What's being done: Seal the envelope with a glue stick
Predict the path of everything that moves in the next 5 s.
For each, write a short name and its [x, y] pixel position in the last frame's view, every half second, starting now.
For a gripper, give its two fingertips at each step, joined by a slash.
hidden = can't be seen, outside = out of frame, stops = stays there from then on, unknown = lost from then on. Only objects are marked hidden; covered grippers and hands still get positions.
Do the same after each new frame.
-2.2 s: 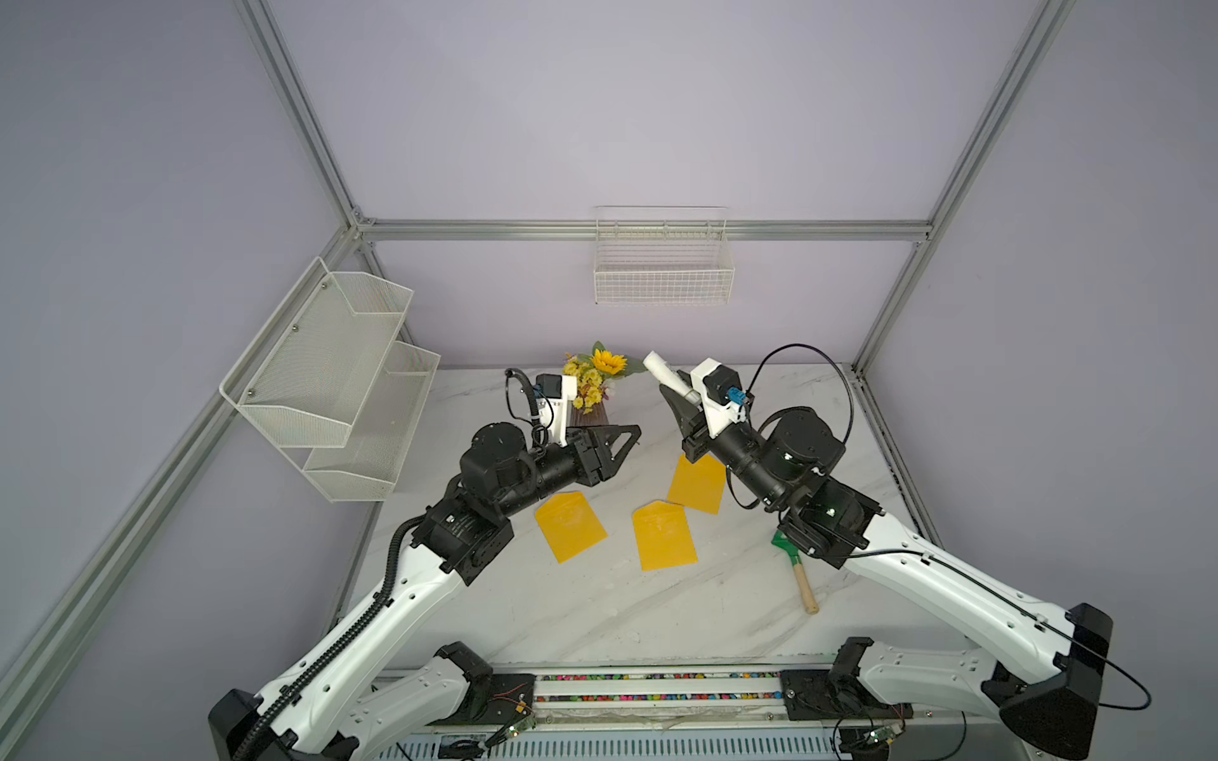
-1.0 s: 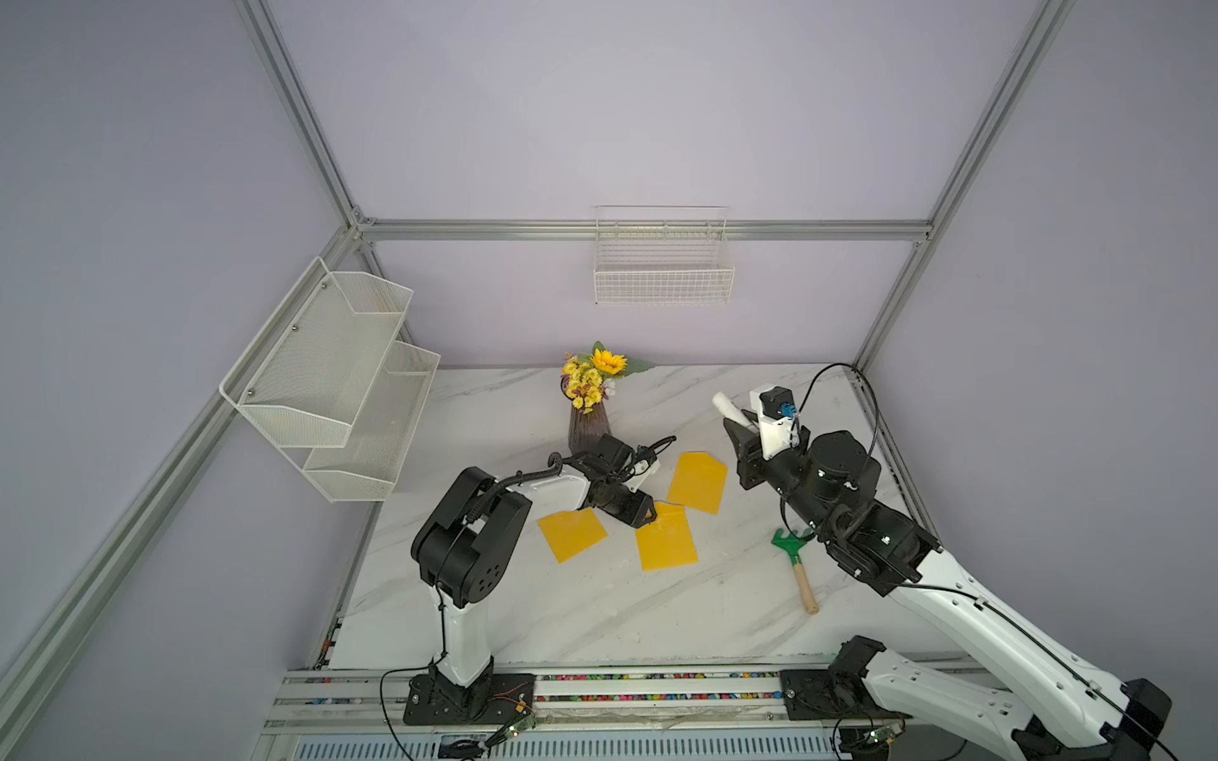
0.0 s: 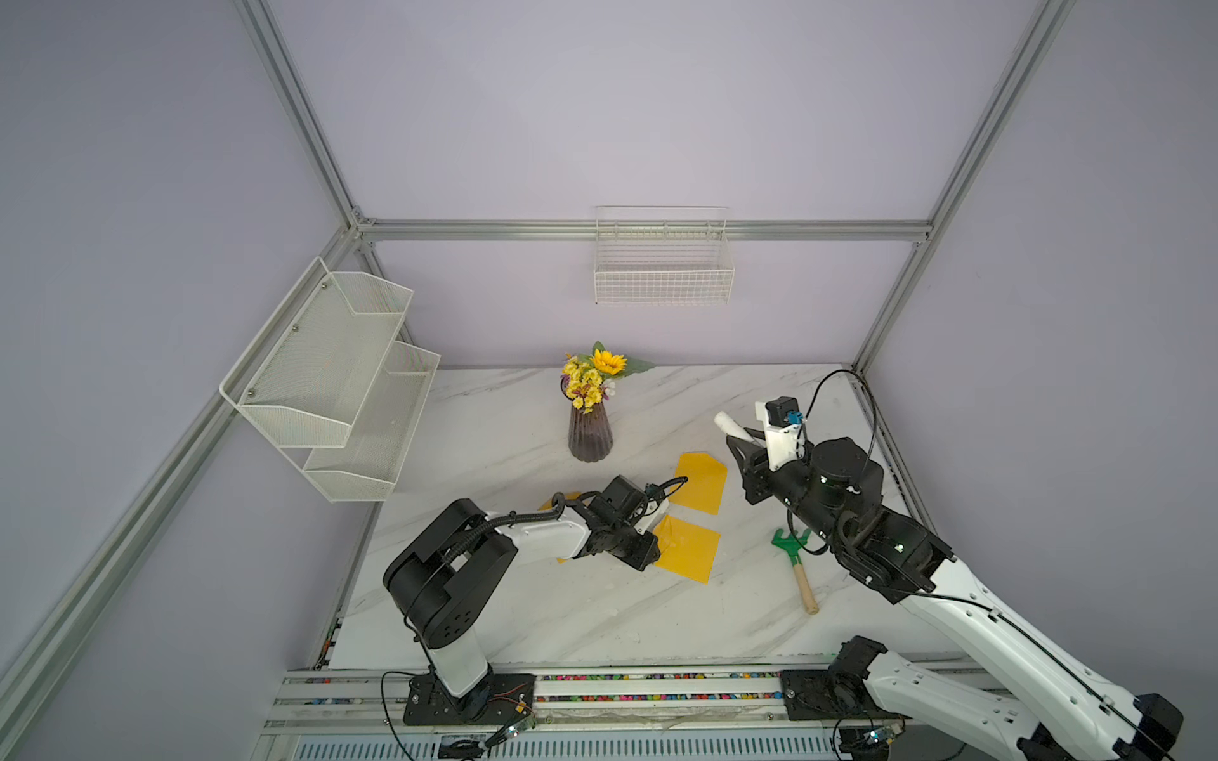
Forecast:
white glue stick: [733, 428] [732, 430] [726, 456] [719, 517] [721, 561] [711, 574] stops
yellow envelope: [683, 548] [680, 551] [681, 563] [697, 583] [717, 591] stops
robot's left gripper: [652, 553]/[658, 557] [650, 555]/[652, 556] [648, 566]/[648, 566] [666, 593]/[666, 593] [689, 603]/[689, 603] stops
robot's right gripper: [729, 438]/[743, 432] [728, 440]/[742, 434] [725, 452]/[738, 449] [716, 516]/[729, 518] [727, 568]/[741, 569] [712, 581]/[726, 581] [702, 576]/[716, 576] [705, 579]/[719, 579] [707, 589]/[721, 590] [704, 597]/[718, 598] [705, 585]/[718, 586]

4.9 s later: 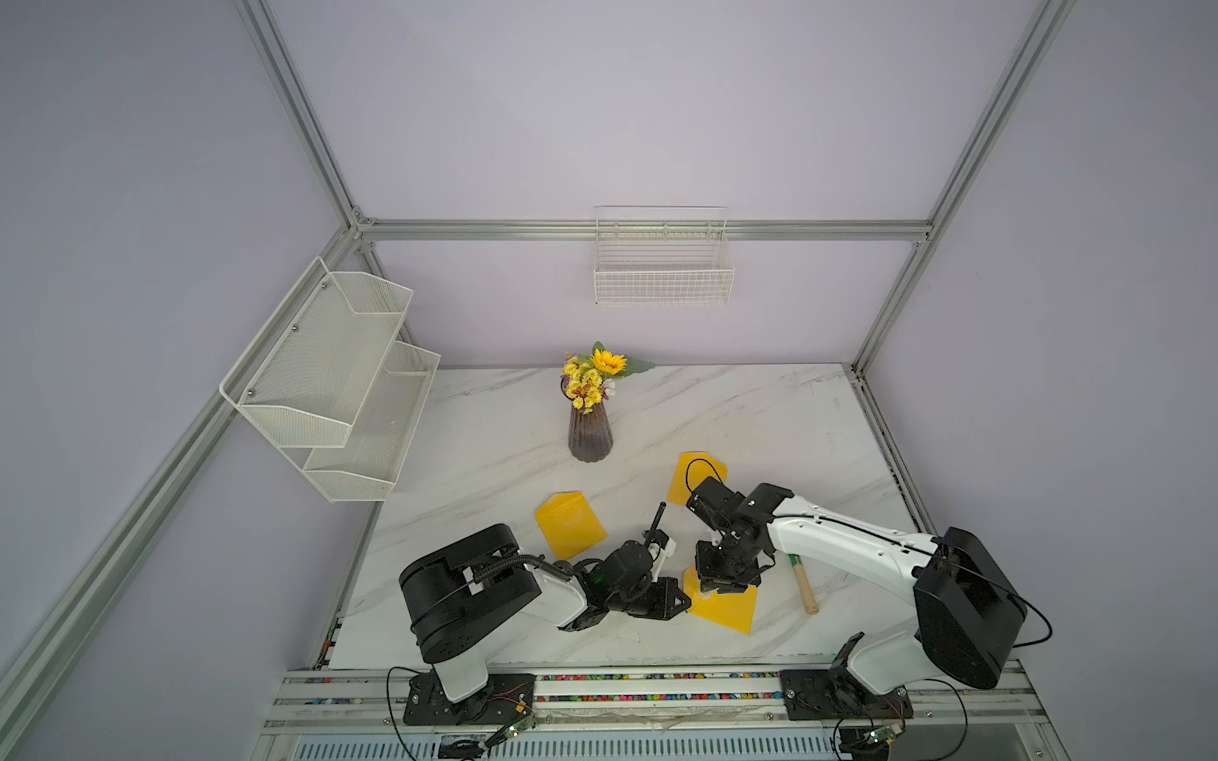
white glue stick: [708, 580] [710, 580] [711, 580] [708, 579] [705, 580] [702, 578] [707, 578] [709, 578] [712, 577] [719, 575] [719, 556]
robot's right gripper: [705, 588]/[719, 589] [709, 580]/[723, 581] [708, 590]/[721, 590] [716, 586]/[730, 585] [704, 589]/[718, 588] [702, 589]/[716, 588] [708, 587]/[722, 587] [715, 582]/[729, 583] [716, 583]/[730, 583] [715, 584]/[729, 585] [714, 558]/[726, 562]

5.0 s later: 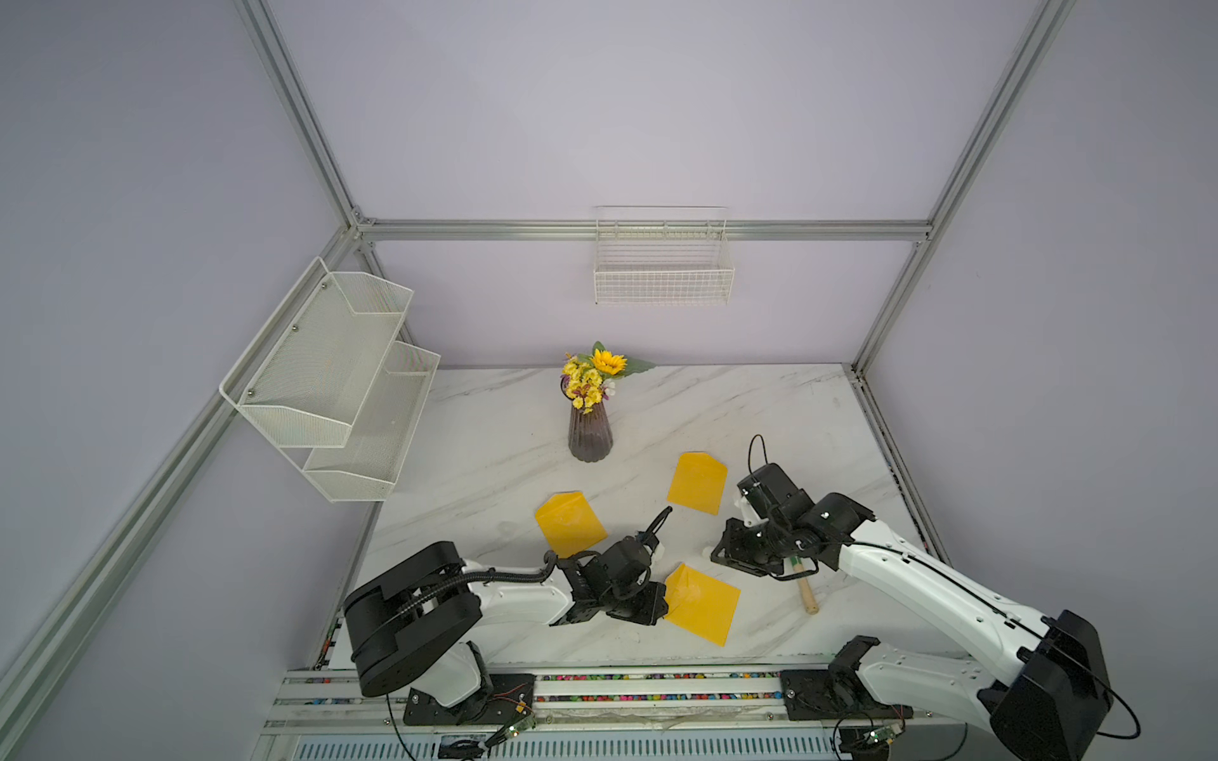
yellow envelope: [698, 603] [683, 605] [683, 605] [686, 605] [687, 605] [682, 602] [660, 590] stops
robot's left gripper: [667, 610]/[667, 610] [624, 582]/[638, 585] [644, 576]/[652, 577] [650, 579]/[656, 580] [655, 576]/[661, 578] [656, 582]/[656, 582] [626, 565]/[626, 565] [626, 570]/[626, 570] [641, 580]/[650, 584] stops

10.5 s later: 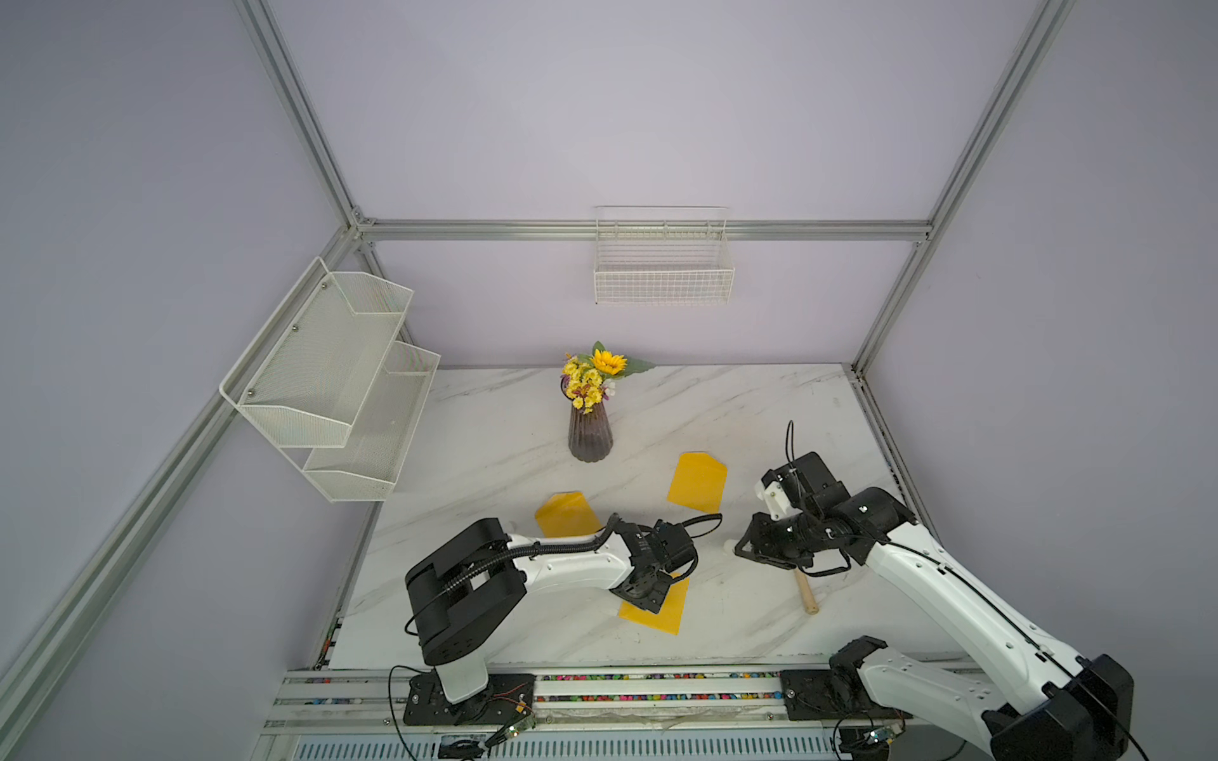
white glue stick: [737, 546] [737, 546] [737, 546] [738, 544] [738, 543] [738, 541] [746, 534] [756, 527] [759, 521] [767, 514] [770, 514]
yellow envelope: [655, 597] [655, 598] [655, 599] [655, 599] [656, 599] [684, 587] [711, 567] [737, 546] stops
robot's left gripper: [637, 590]/[644, 594] [636, 580]/[643, 584] [635, 578]/[641, 582] [626, 573]/[644, 582] [602, 610]/[624, 622] [652, 604]/[667, 610] [704, 576]/[720, 582] [711, 553]/[731, 564] [716, 532]/[736, 542] [682, 479]/[701, 493] [686, 445]/[703, 463]
robot's right gripper: [738, 551]/[750, 555] [737, 551]/[750, 555] [738, 550]/[750, 553] [740, 550]/[753, 553] [740, 547]/[752, 550] [739, 543]/[751, 546] [744, 539]/[756, 542] [757, 530]/[770, 534] [758, 525]/[771, 528] [769, 512]/[783, 515] [772, 514]/[786, 517]

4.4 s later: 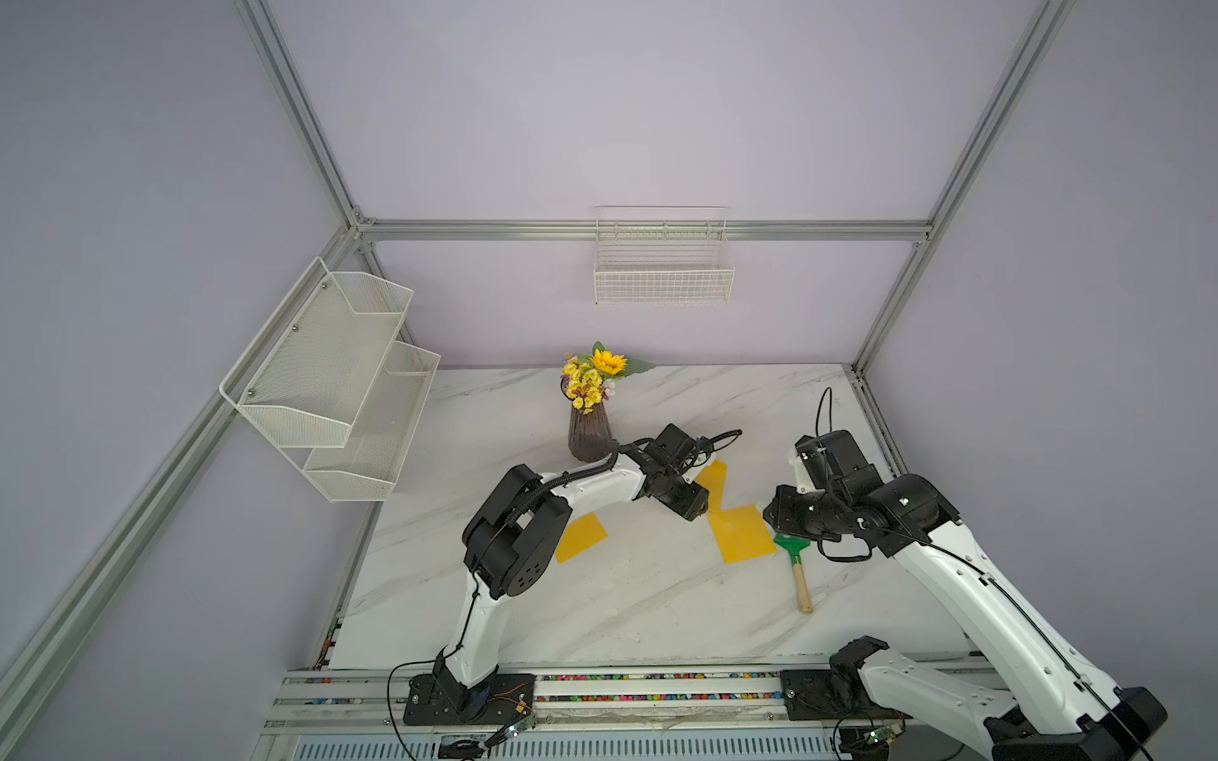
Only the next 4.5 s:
white glue stick: [767, 514] [769, 514] [772, 515] [775, 516] [769, 519] [749, 536] [727, 563] [691, 586] [682, 584] [676, 586]
yellow envelope: [698, 481] [699, 490] [700, 499] [700, 508] [687, 512] [664, 553] [675, 605] [684, 605] stops
robot's left gripper: [688, 497]/[707, 510] [687, 443]/[704, 460] [692, 460]/[704, 475] [687, 481]/[691, 485] [664, 495]/[664, 495] [632, 548]/[632, 548] [637, 604]/[638, 604] [651, 606]/[651, 606] stops
robot's right gripper: [767, 515]/[781, 518] [771, 513]/[785, 516] [775, 519]/[790, 523] [775, 520]/[789, 523] [771, 522]/[785, 525] [746, 537]/[759, 541] [720, 565]/[733, 568] [689, 593]/[703, 593] [679, 589]/[693, 589] [669, 597]/[682, 596]

